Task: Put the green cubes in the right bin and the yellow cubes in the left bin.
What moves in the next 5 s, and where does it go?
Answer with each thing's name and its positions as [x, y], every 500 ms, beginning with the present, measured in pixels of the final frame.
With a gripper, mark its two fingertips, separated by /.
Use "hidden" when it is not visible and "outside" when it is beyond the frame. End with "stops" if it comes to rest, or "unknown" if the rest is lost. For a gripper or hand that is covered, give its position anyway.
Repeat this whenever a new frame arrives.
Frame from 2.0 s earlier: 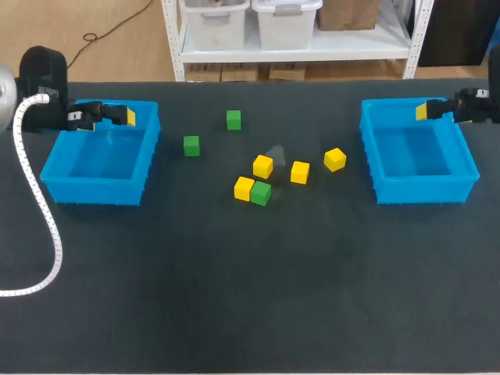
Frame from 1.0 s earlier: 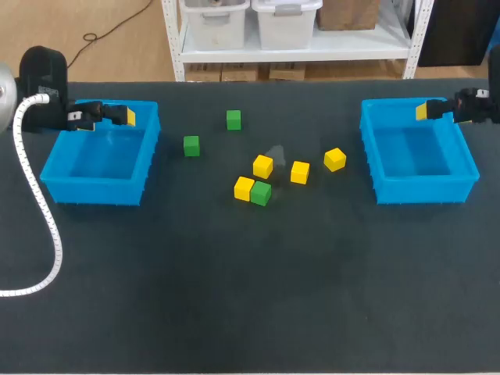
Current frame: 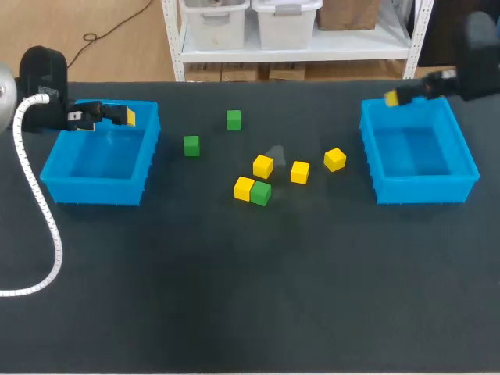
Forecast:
green cube: [261, 193] [261, 193] [261, 193] [261, 194] [261, 195] [261, 196] [264, 194] [299, 130] [375, 119] [397, 125] hidden
right gripper: [387, 100]/[428, 95] [329, 134]/[364, 124] [278, 167]/[309, 151] [258, 194]/[294, 168] [253, 202]/[287, 174] [250, 208]/[282, 178] [257, 198]/[272, 186] [291, 134]/[309, 123] [365, 124]/[387, 118] [356, 124]/[384, 120] [279, 114]/[317, 108]

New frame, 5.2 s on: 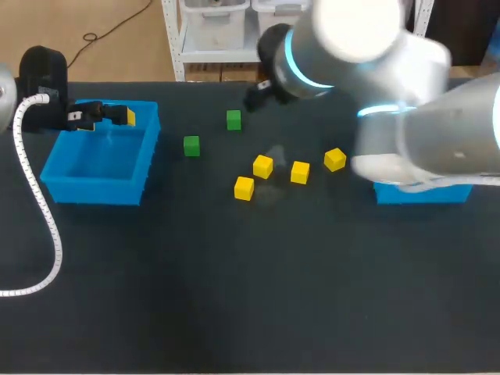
green cube: [234, 120] [234, 120] [234, 120] [234, 120] hidden hidden hidden [411, 120] hidden hidden hidden
right gripper: [248, 110]/[291, 103] [223, 117]/[262, 112] [220, 125]/[251, 121] [232, 114]/[256, 112] [259, 93]/[282, 91] [286, 72]/[308, 70] [357, 100]/[380, 100] [371, 117]/[398, 116] [297, 118]/[333, 112] [223, 119]/[269, 109] [194, 126]/[241, 116]

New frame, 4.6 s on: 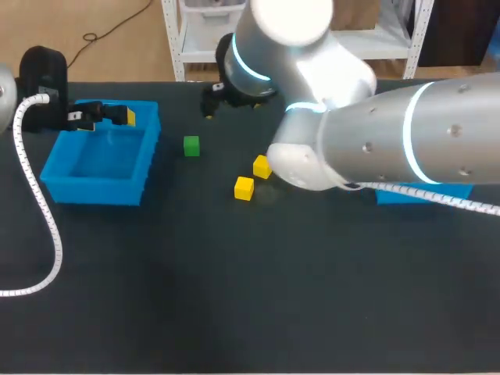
green cube: [191, 146] [191, 146] [191, 146] [191, 146] [196, 145] [227, 109] hidden [424, 120] [422, 128] [420, 135] [420, 134]
left gripper: [134, 120]/[94, 127] [134, 120]/[94, 127] [134, 120]/[94, 127] [134, 120]/[94, 127] [134, 120]/[94, 127] [134, 120]/[94, 127] [134, 120]/[94, 127] [134, 120]/[94, 127] [134, 120]/[94, 127] [145, 121]/[106, 124] [173, 126]/[136, 117]
right gripper: [209, 119]/[256, 108] [190, 128]/[237, 119] [174, 137]/[220, 130] [174, 147]/[215, 141] [185, 147]/[208, 144] [217, 113]/[238, 109] [310, 90]/[332, 89] [385, 110]/[408, 112] [410, 123]/[443, 127] [405, 124]/[452, 128] [401, 124]/[455, 129]

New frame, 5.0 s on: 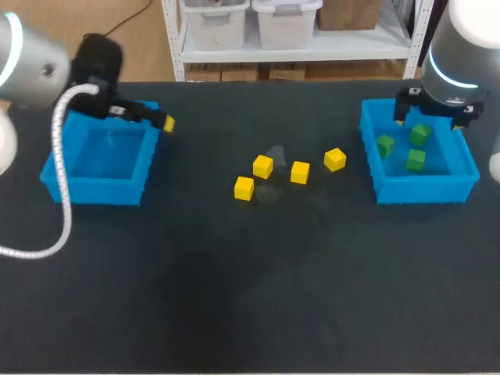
yellow cube: [244, 188] [244, 188] [244, 188] [244, 188] [244, 188] [243, 186] [241, 183] [213, 150] [139, 121] [100, 138] [98, 166]
left gripper: [173, 126]/[136, 117] [209, 157]/[182, 134] [226, 183]/[212, 148] [233, 201]/[229, 163] [239, 207]/[237, 170] [240, 202]/[238, 172] [239, 196]/[238, 173] [213, 160]/[204, 143] [143, 132]/[126, 121] [149, 129]/[121, 114] [210, 133]/[169, 110]

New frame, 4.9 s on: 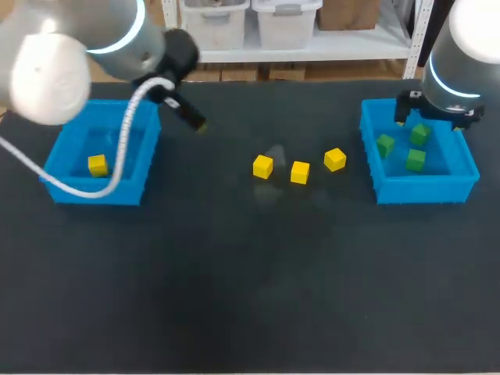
yellow cube: [263, 166] [263, 166] [263, 166] [263, 166] [263, 166] [218, 161] [161, 154] [104, 148] [110, 149] [117, 150] [122, 152]
left gripper: [203, 130]/[162, 108] [235, 146]/[196, 121] [268, 162]/[229, 134] [272, 175]/[235, 148] [276, 182]/[246, 159] [230, 171]/[202, 152] [172, 156]/[143, 141] [113, 141]/[84, 130] [184, 152]/[150, 137] [256, 163]/[216, 143] [315, 176]/[272, 151]

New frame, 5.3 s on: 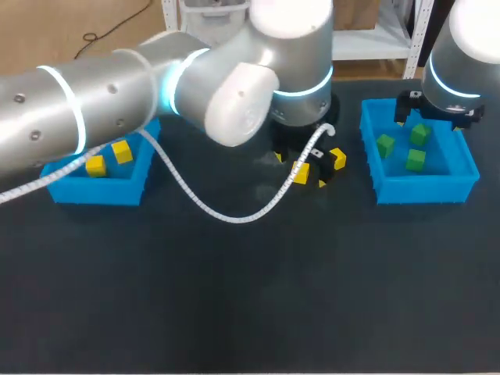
yellow cube: [300, 173] [304, 173] [249, 118] [159, 130] [123, 172] [123, 177] stops
yellow cube: [335, 159] [335, 159] [335, 159] [335, 159] [335, 159] [335, 159] [335, 159] [335, 159] [335, 159] [335, 159] [316, 147]
left gripper: [321, 186]/[281, 162] [310, 183]/[291, 173] [259, 128]/[238, 122] [171, 134]/[145, 126] [185, 135]/[146, 118] [279, 143]/[243, 115] [321, 162]/[293, 131] [341, 170]/[311, 141] [348, 174]/[318, 147] [343, 176]/[320, 154] [321, 160]/[305, 146]

